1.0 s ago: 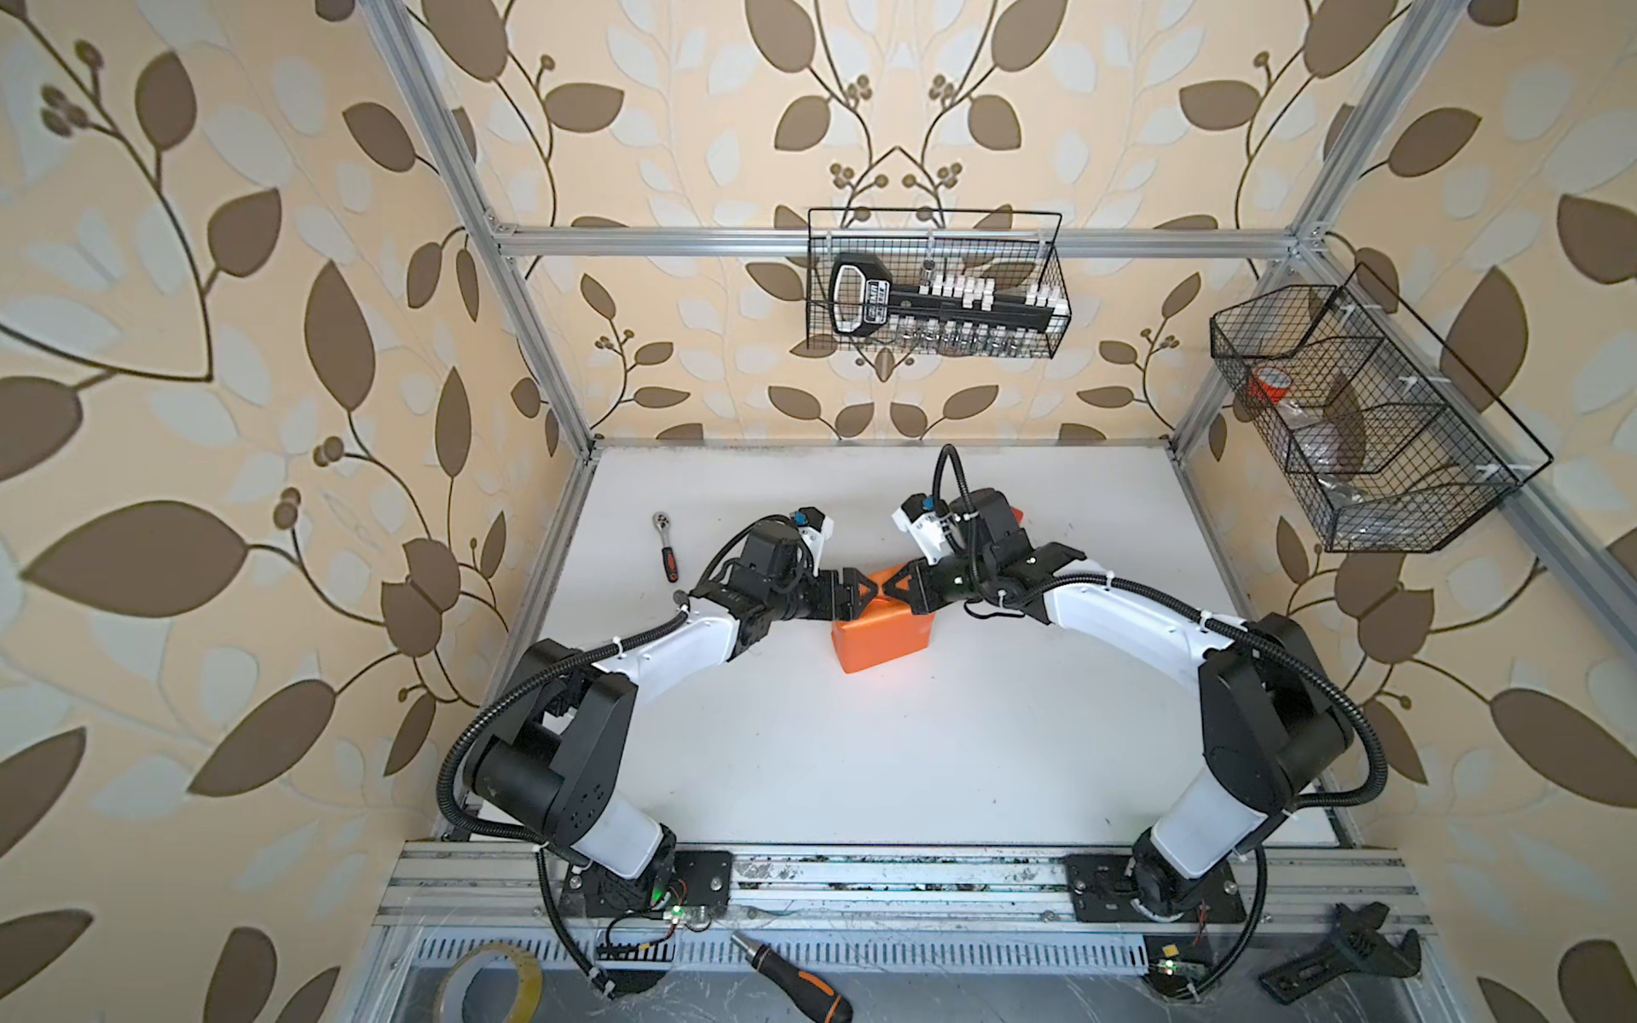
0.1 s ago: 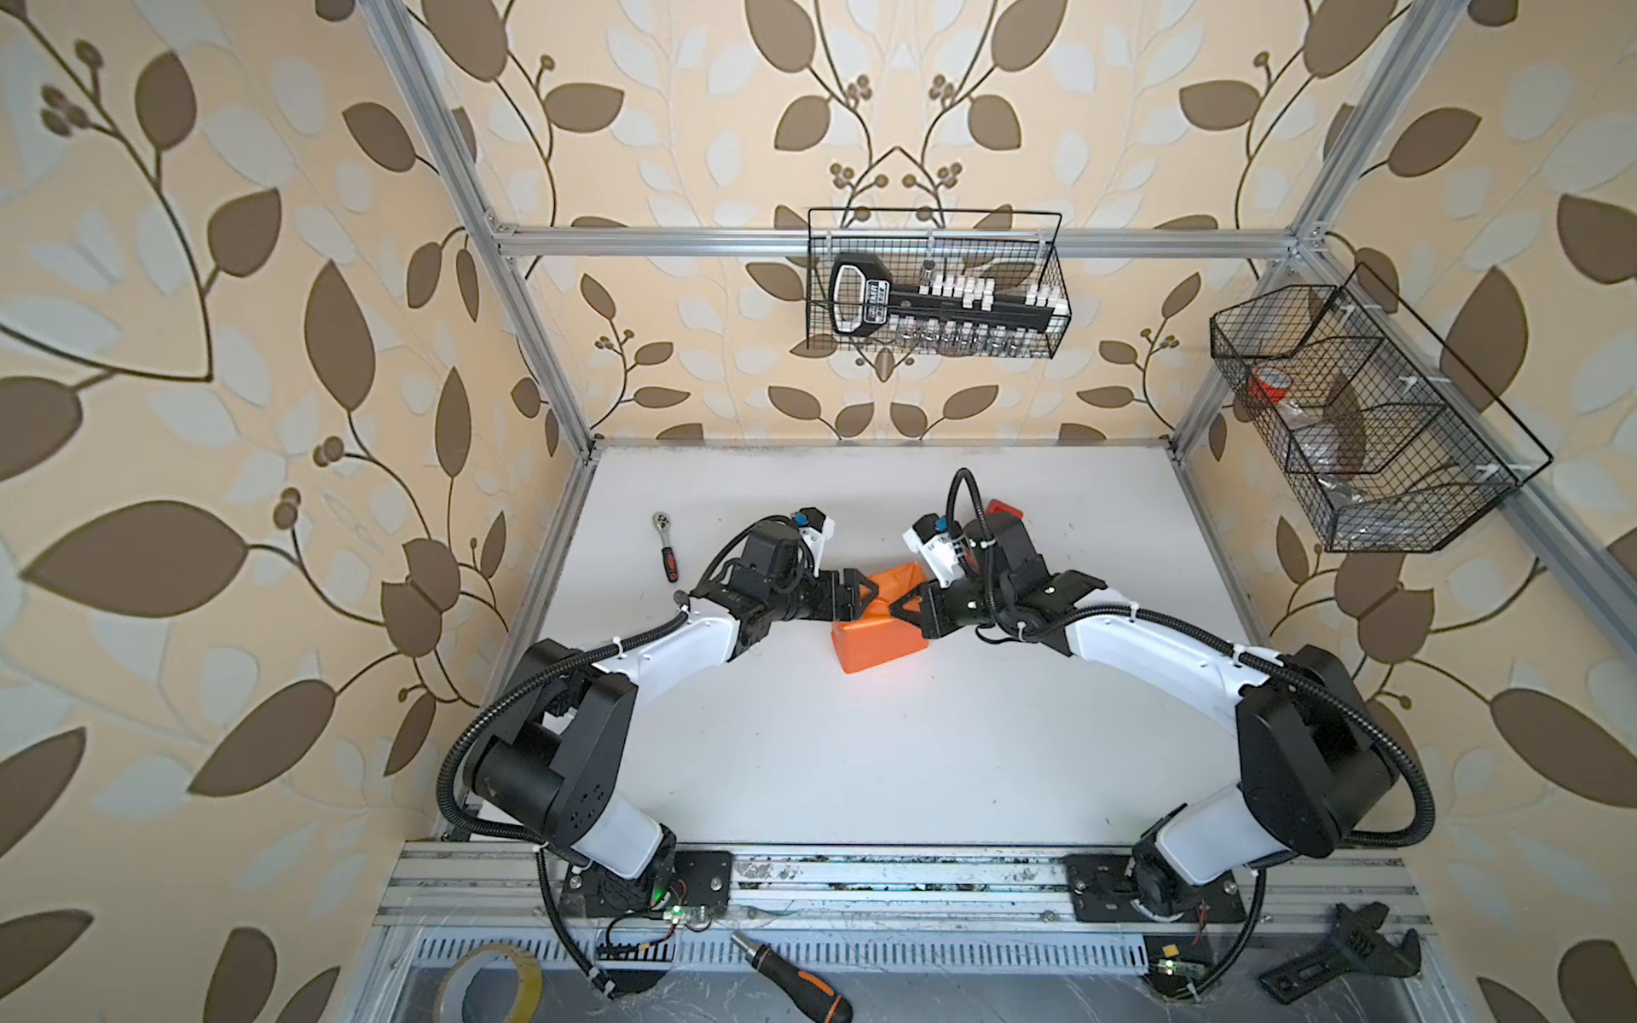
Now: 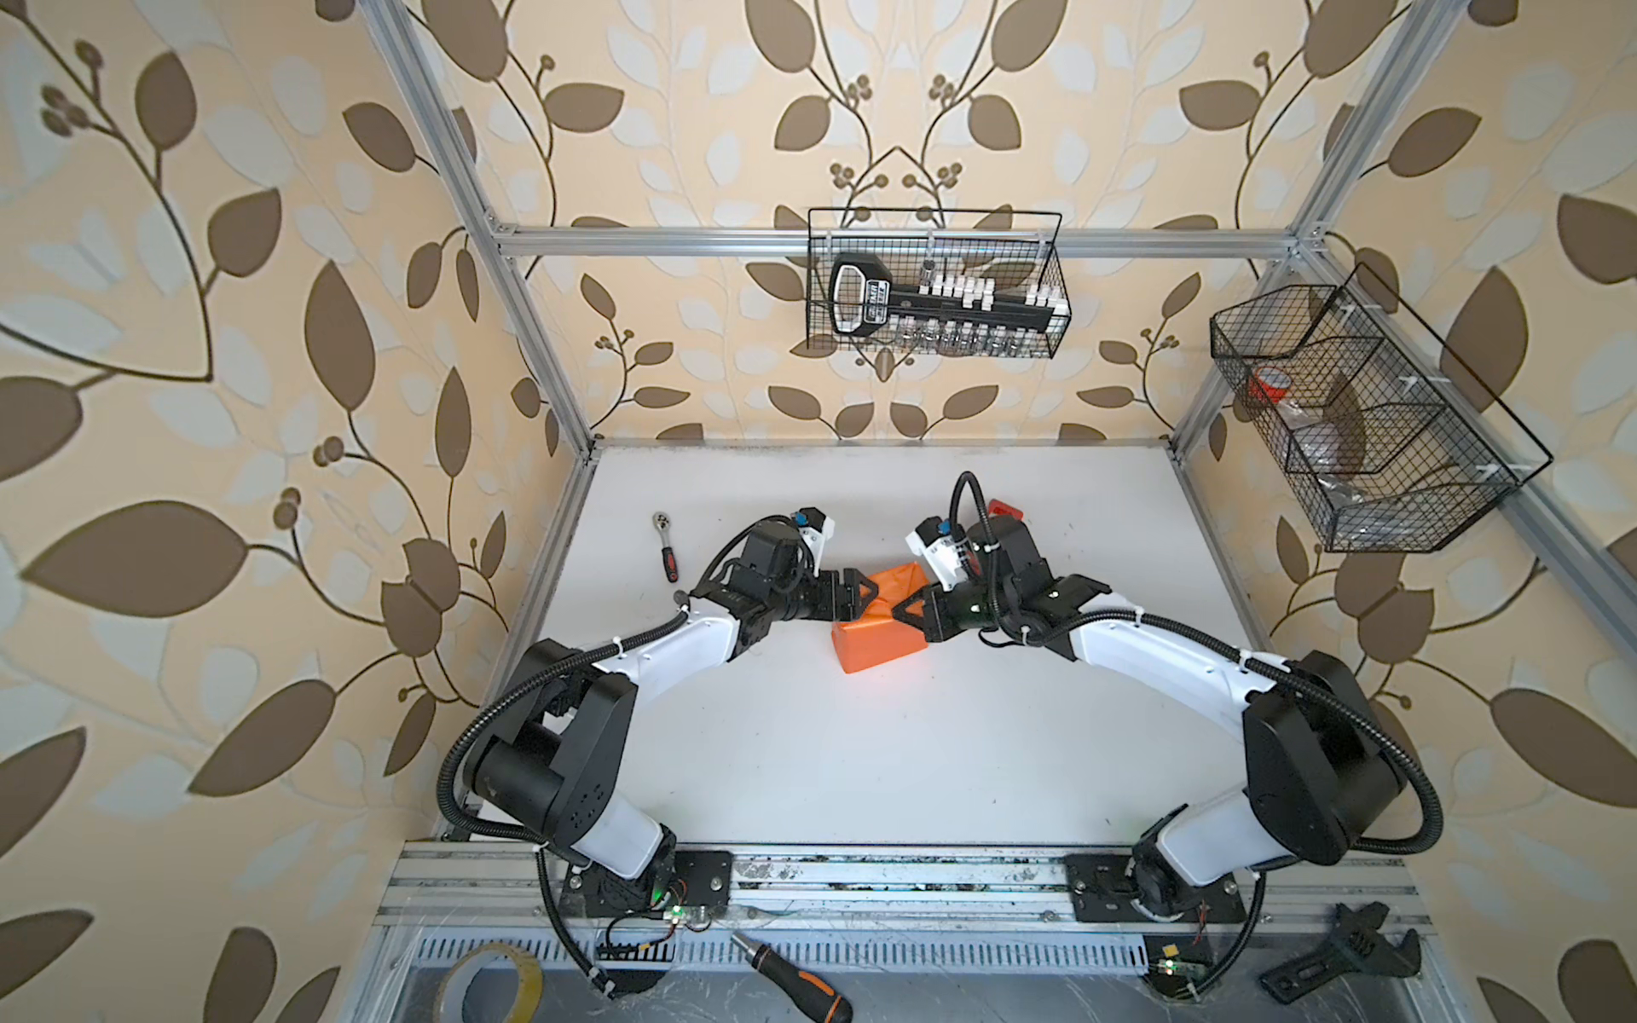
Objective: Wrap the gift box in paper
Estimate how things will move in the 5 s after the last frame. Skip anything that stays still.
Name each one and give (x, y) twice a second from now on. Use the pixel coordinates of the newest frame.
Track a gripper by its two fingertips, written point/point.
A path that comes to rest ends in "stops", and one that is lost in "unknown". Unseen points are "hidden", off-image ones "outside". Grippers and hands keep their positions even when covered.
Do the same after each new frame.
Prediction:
orange wrapped gift box: (885, 616) (885, 616) (885, 616) (879, 608) (858, 566) (849, 552) stops
left gripper: (877, 586)/(862, 611) (874, 585)/(858, 612) (852, 602)/(836, 640) (863, 629)/(849, 667) (828, 561)/(825, 597) (754, 558)/(763, 606) (731, 594)/(736, 634) stops
right gripper: (893, 609)/(905, 621) (926, 623)/(940, 643) (926, 627)/(949, 663) (912, 606)/(932, 639) (924, 552)/(934, 588) (1050, 544)/(1041, 591) (1098, 597)/(1082, 637) (1088, 592)/(1071, 636) (1075, 588)/(1063, 635) stops

